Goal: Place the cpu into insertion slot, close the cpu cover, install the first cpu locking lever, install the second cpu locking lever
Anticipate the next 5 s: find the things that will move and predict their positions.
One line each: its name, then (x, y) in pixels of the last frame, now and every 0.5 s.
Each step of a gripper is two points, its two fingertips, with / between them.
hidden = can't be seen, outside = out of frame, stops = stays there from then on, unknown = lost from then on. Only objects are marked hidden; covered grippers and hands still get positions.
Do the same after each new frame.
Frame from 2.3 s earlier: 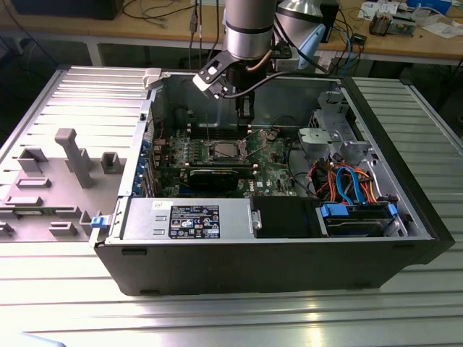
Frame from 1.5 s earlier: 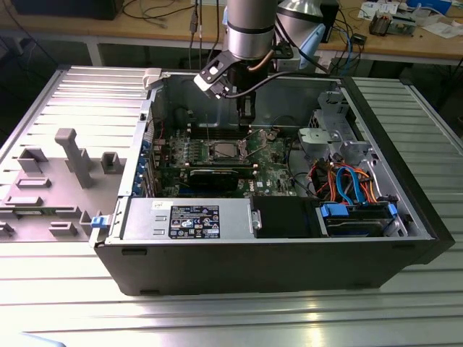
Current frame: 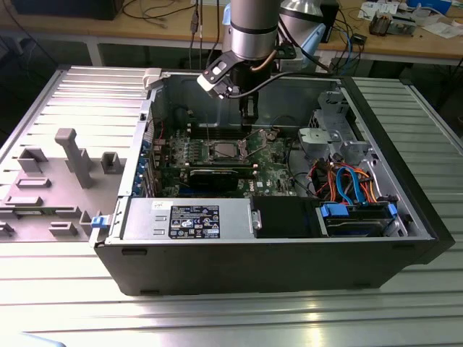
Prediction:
gripper: (246, 130)/(246, 130) (246, 131)/(246, 130) (247, 131)/(247, 130) (248, 131)/(248, 130) (249, 131)/(249, 130) (250, 131)/(249, 130) (251, 131)/(251, 130) (254, 131)/(254, 131) (256, 131)/(256, 131) stops

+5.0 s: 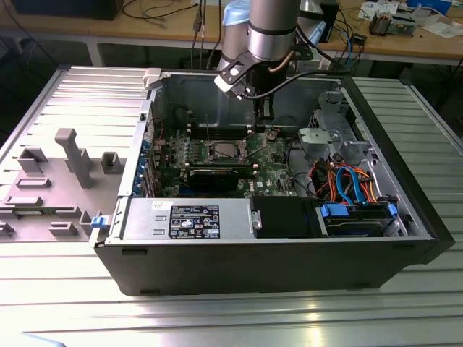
gripper: (259, 131)/(259, 131) (263, 131)/(263, 131) (275, 133)/(275, 132) (275, 135)/(275, 134) (275, 137)/(275, 136) (271, 137)/(271, 137) (271, 137)/(271, 137) (270, 137)/(270, 137) stops

